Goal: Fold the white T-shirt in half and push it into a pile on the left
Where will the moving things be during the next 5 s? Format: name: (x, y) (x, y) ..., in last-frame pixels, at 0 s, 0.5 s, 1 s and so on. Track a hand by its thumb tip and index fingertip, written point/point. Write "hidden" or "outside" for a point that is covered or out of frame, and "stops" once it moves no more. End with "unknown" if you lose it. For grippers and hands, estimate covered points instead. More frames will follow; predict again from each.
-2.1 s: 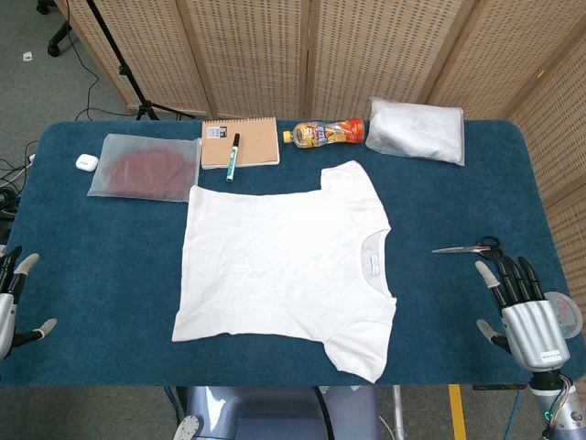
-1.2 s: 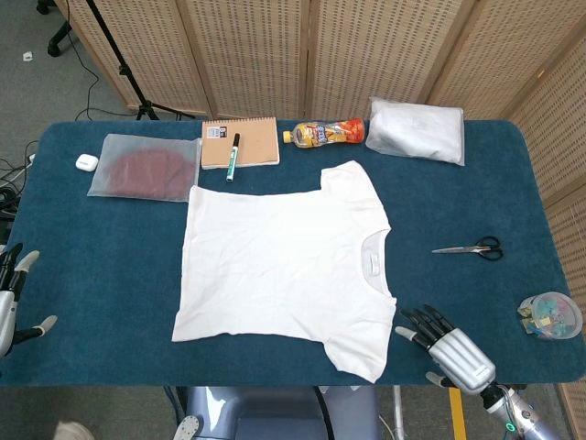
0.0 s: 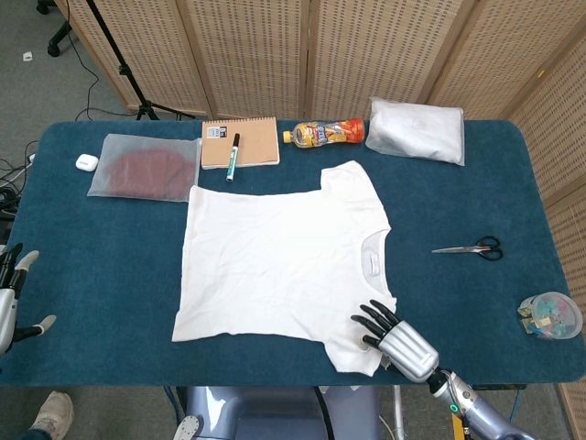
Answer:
white T-shirt: (291, 266) (290, 265) (290, 264) (290, 264) (290, 264) (290, 264) (291, 263) (291, 263) (290, 269) (284, 293) (281, 302)
left robot hand: (54, 317)/(38, 252) (67, 316)/(54, 252) (121, 334)/(126, 287) (155, 345)/(167, 307) (170, 344)/(181, 313) (181, 341)/(187, 320) (179, 325)/(186, 319) (178, 320)/(186, 317) (171, 329)/(179, 326) (163, 355)/(172, 354) (160, 355)/(168, 356)
right robot hand: (382, 361)/(363, 346) (375, 355)/(365, 348) (378, 351)/(368, 349) (381, 348)/(372, 350) (382, 346)/(373, 349) (383, 346)/(374, 348) (384, 346)/(375, 348) (384, 347)/(375, 349) (384, 351)/(375, 352) (378, 370)/(366, 373) (375, 373)/(362, 376)

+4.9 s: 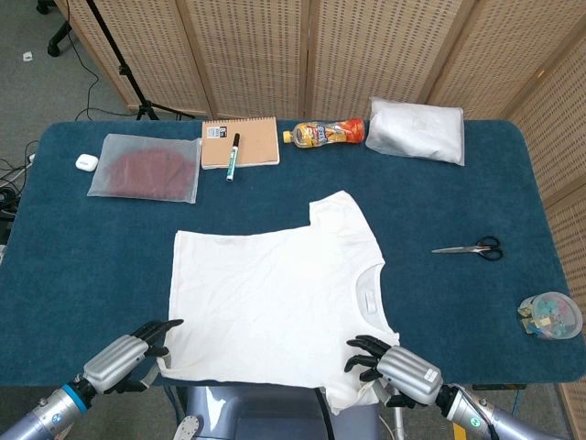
white T-shirt: (281, 307) (280, 284) (284, 269) (286, 264) (287, 261) stops
left robot hand: (159, 365)/(168, 366) (160, 315)/(168, 314) (168, 263)/(175, 259) (174, 243)/(179, 238) (181, 240)/(184, 228) (178, 237)/(179, 211) (162, 229)/(160, 187) (144, 226)/(140, 183) (137, 225)/(133, 182) (134, 235)/(131, 192) (138, 244)/(142, 206)
right robot hand: (375, 384)/(362, 388) (375, 331)/(365, 331) (363, 254)/(359, 247) (365, 230)/(359, 222) (365, 218)/(359, 210) (365, 210)/(359, 202) (363, 202)/(357, 192) (359, 199)/(354, 183) (351, 210)/(347, 160) (366, 214)/(362, 153) (421, 275)/(418, 214)

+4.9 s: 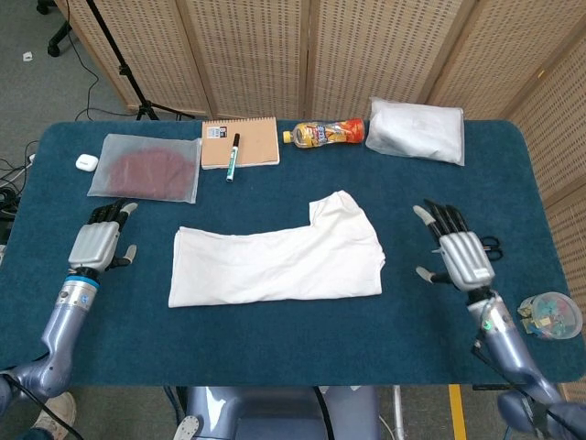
white T-shirt: (285, 258) (285, 258) (285, 258) (285, 258) (285, 258) (283, 257) (272, 254) (196, 248) (165, 247) (160, 246) (182, 243)
left robot hand: (134, 246)/(136, 204) (157, 240)/(162, 212) (172, 240)/(179, 222) (179, 241)/(184, 226) (178, 239)/(183, 231) (173, 236)/(178, 230) (152, 231)/(157, 225) (73, 226)/(77, 220) (38, 229)/(41, 222) (55, 224)/(58, 216) (129, 207)/(132, 200)
right robot hand: (418, 269)/(415, 207) (437, 303)/(432, 244) (439, 311)/(435, 251) (438, 311)/(434, 251) (438, 311)/(435, 251) (438, 310)/(435, 251) (436, 312)/(433, 252) (432, 313)/(428, 256) (431, 313)/(427, 255) (432, 313)/(427, 254) (435, 311)/(433, 251)

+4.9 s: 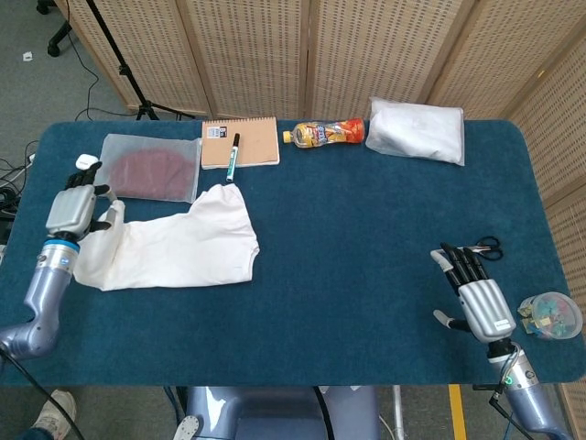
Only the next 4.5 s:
white T-shirt: (177, 243) (202, 242) stops
left robot hand: (113, 209)/(116, 201) (192, 201)/(195, 195) (216, 202)/(220, 196) (224, 221)/(230, 175) (179, 258)/(194, 210) (172, 266)/(186, 232) (174, 257)/(184, 243) (186, 248)/(195, 242) (211, 257)/(221, 253) (226, 261)/(244, 234)
right robot hand: (434, 312)/(431, 252) (440, 308)/(439, 247) (444, 305)/(446, 245) (443, 306)/(444, 246) (439, 309)/(438, 249) stops

